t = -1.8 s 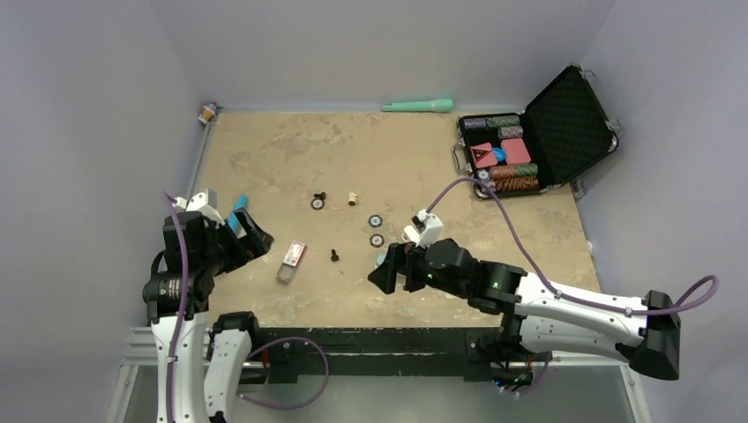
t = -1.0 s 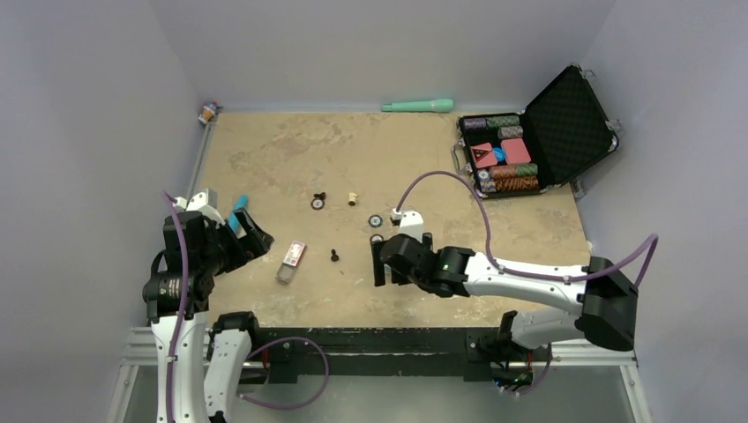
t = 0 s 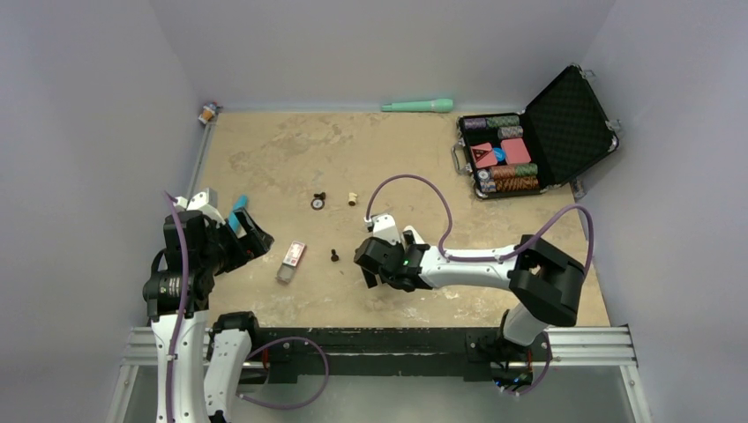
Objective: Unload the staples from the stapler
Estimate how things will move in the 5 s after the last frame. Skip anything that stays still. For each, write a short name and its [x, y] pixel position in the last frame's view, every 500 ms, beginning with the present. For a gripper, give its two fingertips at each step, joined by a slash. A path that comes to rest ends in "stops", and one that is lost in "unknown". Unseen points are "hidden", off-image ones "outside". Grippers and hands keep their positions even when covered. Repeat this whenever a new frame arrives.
light blue stapler: hidden hidden hidden hidden hidden [378, 276] [369, 274] [359, 270] [352, 265] [346, 260] [335, 250]
robot's left gripper: [240, 252]/[271, 238] [240, 252]/[271, 238] [240, 252]/[271, 238] [240, 252]/[271, 238] [240, 252]/[271, 238] [238, 254]/[270, 238] [238, 256]/[270, 240] [255, 248]/[283, 235] [292, 259]/[310, 250] [307, 256]/[315, 252] [312, 247]/[313, 246]
robot's right gripper: [374, 272]/[406, 259] [379, 271]/[400, 263] [382, 277]/[402, 270] [387, 277]/[403, 273] [392, 278]/[402, 275] [381, 279]/[391, 276] [365, 272]/[374, 269] [362, 277]/[369, 274] [360, 274]/[366, 274] [349, 264]/[354, 265] [337, 251]/[341, 252]

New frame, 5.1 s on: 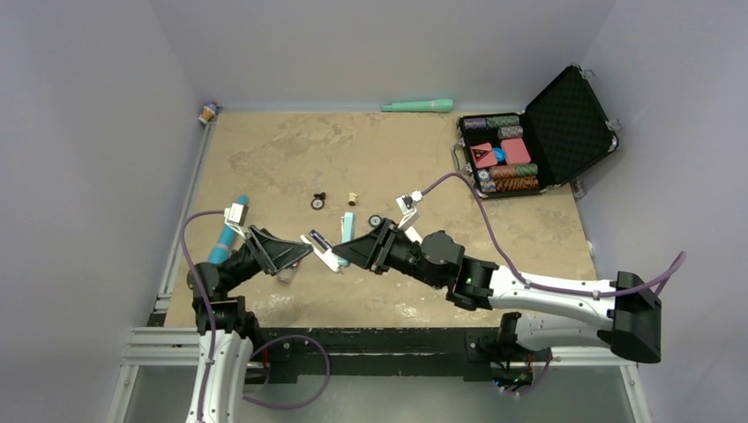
light blue stapler: [332, 247] [323, 242] [318, 243] [314, 243] [313, 243] [315, 245] [317, 256] [319, 267] [330, 273] [343, 279] [347, 272]
robot's left gripper: [313, 245]/[310, 245] [311, 239]/[303, 241] [310, 238]/[303, 239] [309, 238]/[305, 238] [310, 240]/[306, 238] [310, 240]/[308, 238] [305, 251]/[308, 248] [305, 266]/[312, 262] [318, 267]/[327, 265] [332, 270]/[343, 271] [338, 261]/[348, 264]
robot's right gripper: [334, 249]/[339, 250] [324, 246]/[328, 247] [319, 248]/[323, 248] [314, 247]/[318, 247] [314, 246]/[318, 246] [316, 247]/[320, 247] [337, 257]/[345, 258] [357, 264]/[367, 264] [370, 266]/[370, 266] [370, 270]/[370, 270] [367, 259]/[367, 259]

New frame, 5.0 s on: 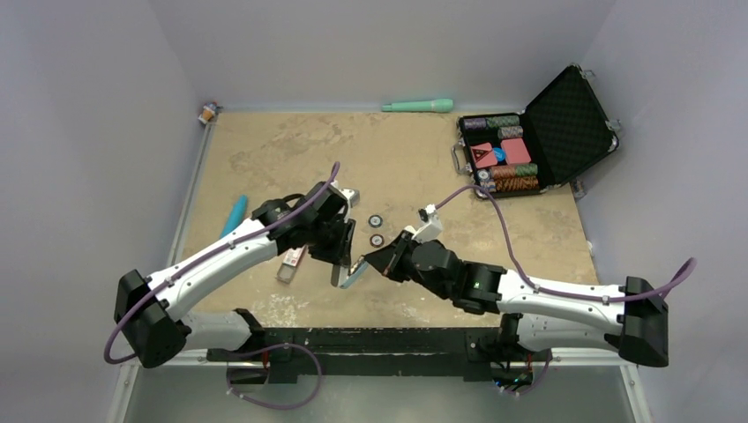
light blue stapler: [347, 271] [354, 254] [348, 255] [349, 254] [349, 252] [350, 251] [341, 246] [331, 212] [333, 243] [344, 248] [342, 247]
robot's left gripper: [338, 260]/[349, 263] [344, 243]/[355, 246] [340, 245]/[351, 248] [341, 243]/[352, 246] [342, 241]/[353, 244] [344, 236]/[355, 239] [336, 218]/[348, 222] [317, 207]/[329, 209] [326, 239]/[335, 242] [341, 242]/[346, 245] [339, 245]/[343, 248]
robot's right gripper: [367, 256]/[367, 256] [375, 232]/[375, 232] [362, 232]/[362, 232] [358, 234]/[358, 234] [358, 237]/[358, 237] [358, 246]/[358, 246] [357, 273]/[357, 273] [346, 293]/[355, 293] [362, 289]/[369, 283] [350, 284]/[354, 268] [340, 275]/[344, 261]

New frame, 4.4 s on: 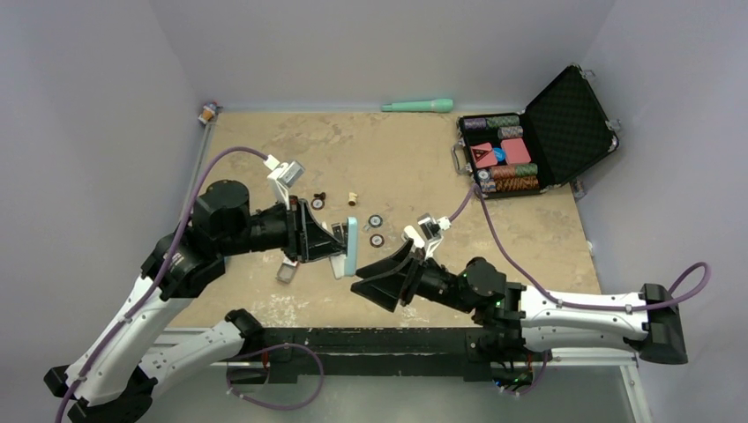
light blue stapler: [345, 248] [342, 247] [340, 247] [337, 248] [336, 249] [345, 248] [364, 235] [399, 181] hidden hidden [408, 183]
robot's left gripper: [339, 242]/[345, 245] [338, 245]/[342, 248] [337, 246]/[341, 249] [337, 246]/[340, 249] [322, 246]/[337, 254] [287, 252]/[308, 260] [241, 258]/[275, 261] [233, 255]/[270, 256] stops
robot's right gripper: [351, 287]/[356, 272] [344, 276]/[347, 261] [334, 272]/[337, 261] [325, 274]/[328, 267] [324, 275]/[327, 269] [329, 275]/[333, 270] [353, 257]/[361, 255] [392, 198]/[402, 198] [405, 184]/[415, 183] [405, 184]/[414, 183] [402, 191]/[411, 190]

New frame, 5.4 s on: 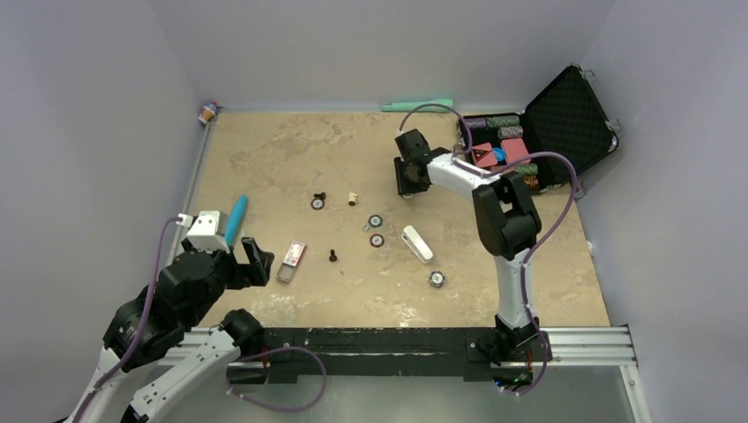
robot's right gripper: [403, 193]/[412, 192] [401, 196]/[423, 194] [388, 193]/[415, 188] [398, 221]/[430, 216] [398, 233]/[428, 229] [399, 237]/[426, 234] [402, 242]/[421, 239] [402, 247]/[413, 245] [393, 251]/[412, 247] [395, 259]/[413, 256] [399, 265]/[413, 264]

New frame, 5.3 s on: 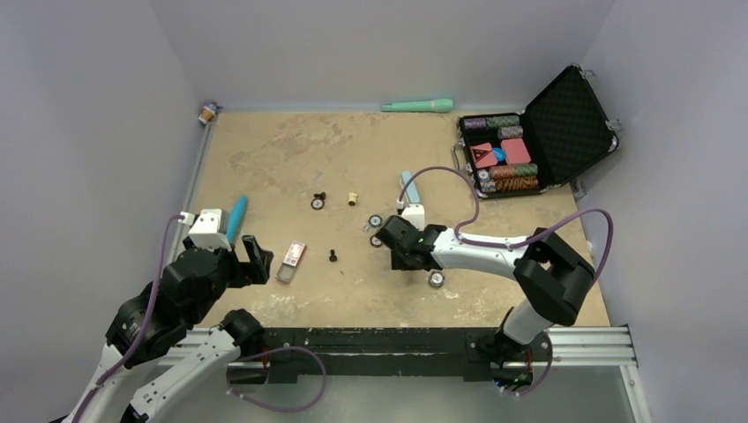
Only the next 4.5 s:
robot's left gripper: [234, 251]/[270, 252] [234, 251]/[270, 252] [234, 251]/[271, 252] [242, 252]/[279, 255] [271, 254]/[299, 264] [323, 253]/[335, 270] [346, 245]/[345, 261] [347, 237]/[346, 250] [356, 236]/[355, 244] [353, 234]/[350, 243]
robot's right gripper: [399, 261]/[414, 261] [402, 261]/[412, 260] [392, 259]/[403, 258] [373, 262]/[382, 260] [364, 272]/[371, 271] [372, 264]/[377, 263] [388, 256]/[391, 256] [382, 250]/[385, 250] [373, 252]/[376, 252] [373, 249]/[376, 249]

